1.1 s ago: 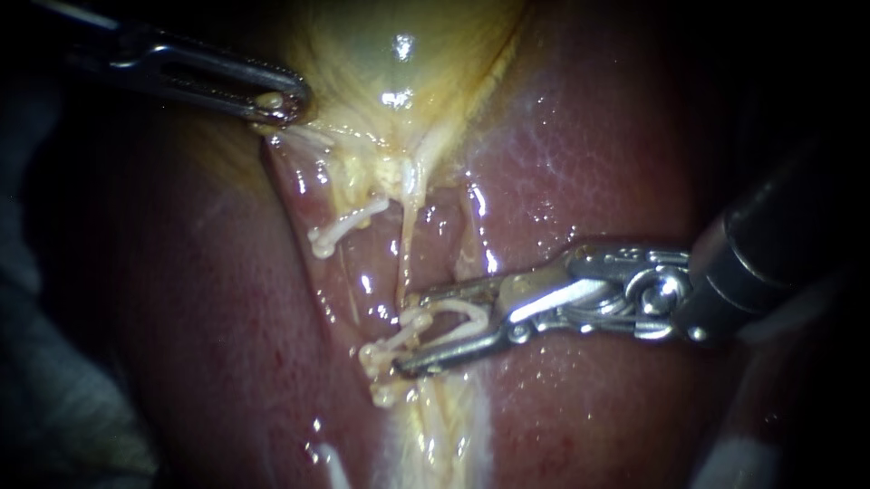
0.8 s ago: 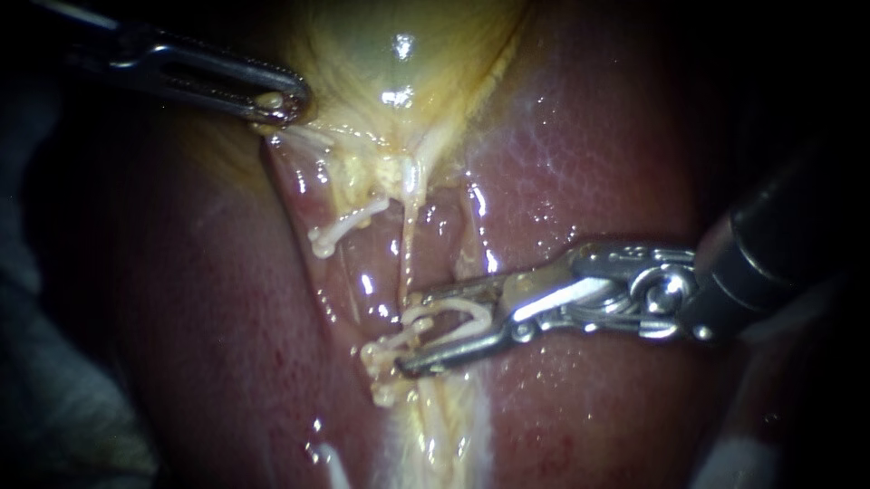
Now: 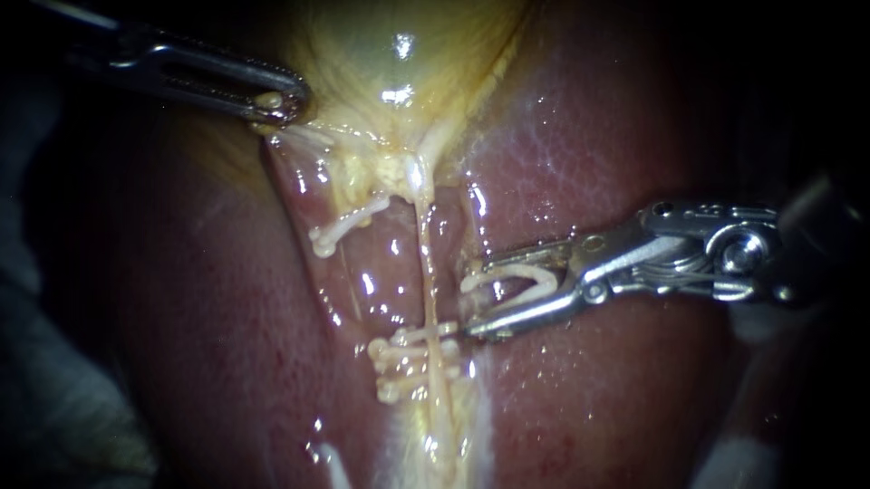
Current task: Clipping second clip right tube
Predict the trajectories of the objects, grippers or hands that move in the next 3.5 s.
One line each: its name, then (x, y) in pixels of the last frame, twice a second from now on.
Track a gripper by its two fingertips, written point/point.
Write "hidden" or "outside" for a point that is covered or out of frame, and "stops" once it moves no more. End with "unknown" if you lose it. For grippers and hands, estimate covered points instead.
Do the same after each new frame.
white surgical clip: (511, 288) (498, 284) (459, 292) (432, 297) (421, 302) (431, 311) (432, 321) (432, 321)
thin tissue tube: (430, 285) (428, 285) (412, 283) (422, 283) (430, 283) (432, 287) stops
right gripper: (466, 331)/(470, 268) (459, 316)/(458, 266) (413, 323)/(423, 276) (387, 327)/(397, 280) (374, 331)/(382, 288) (382, 342)/(382, 297) (381, 349)/(383, 311) (381, 343)/(382, 324)

